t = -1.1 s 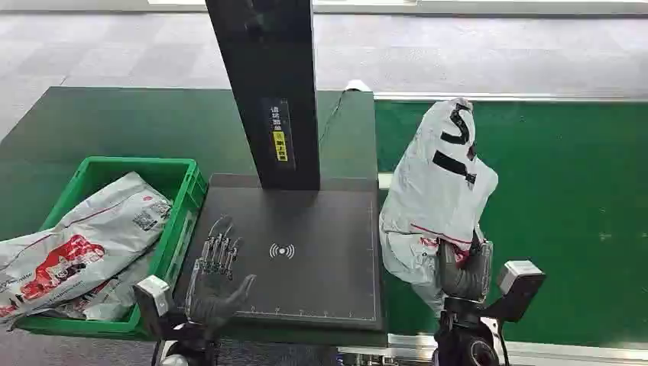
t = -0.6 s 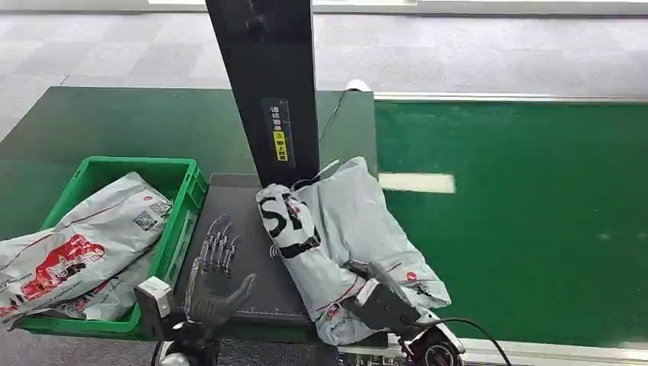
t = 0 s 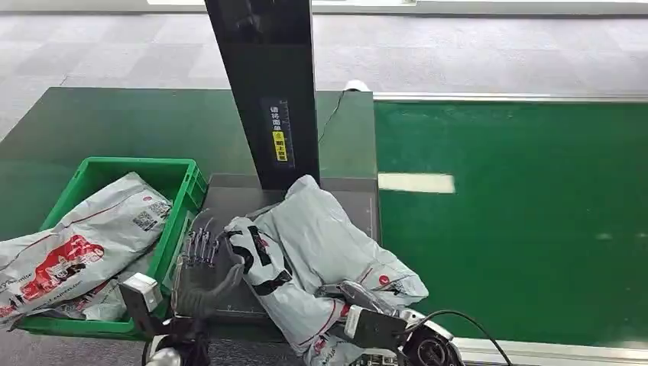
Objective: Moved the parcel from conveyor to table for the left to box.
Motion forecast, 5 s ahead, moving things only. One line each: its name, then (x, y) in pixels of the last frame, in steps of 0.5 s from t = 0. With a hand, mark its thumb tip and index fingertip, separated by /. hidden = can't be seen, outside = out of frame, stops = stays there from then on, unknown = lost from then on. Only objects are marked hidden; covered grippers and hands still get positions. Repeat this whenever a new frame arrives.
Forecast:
white plastic SF parcel bag: (322, 271) (312, 269) (304, 268) (308, 269) (311, 271) (310, 270) (305, 266) (275, 248) (163, 188) (46, 163) (49, 211)
left robot hand: (241, 267)/(222, 234) (211, 259)/(193, 226) (208, 267)/(191, 222) (303, 331)/(286, 239) (328, 358)/(330, 278) (325, 343)/(325, 286) (311, 308)/(306, 284) (268, 277)/(262, 260) (142, 244)/(128, 227) (27, 233)/(14, 218) (60, 221)/(50, 211)
right robot hand: (319, 290)/(335, 283) (337, 288)/(342, 244) (353, 283)/(354, 210) (360, 270)/(381, 195) (364, 270)/(390, 196) (366, 270)/(392, 196) (368, 271)/(396, 195) (370, 270)/(397, 195) (371, 265)/(398, 192) (369, 271)/(396, 196) (377, 277)/(406, 202)

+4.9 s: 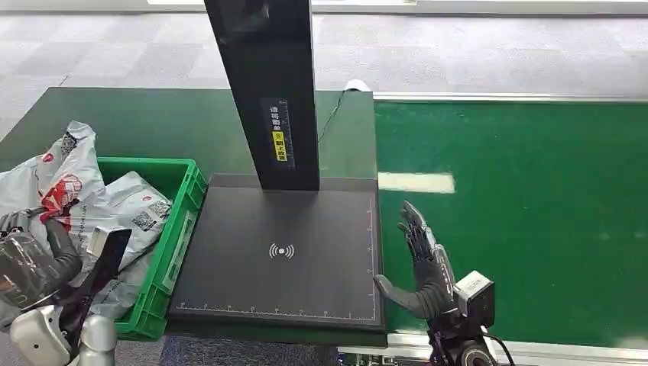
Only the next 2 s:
white plastic SF parcel bag: (46, 207) (61, 224) (66, 224) (72, 223) (75, 222)
left robot hand: (52, 220)/(44, 210) (91, 224)/(78, 215) (117, 219)/(75, 192) (143, 214)/(72, 169) outside

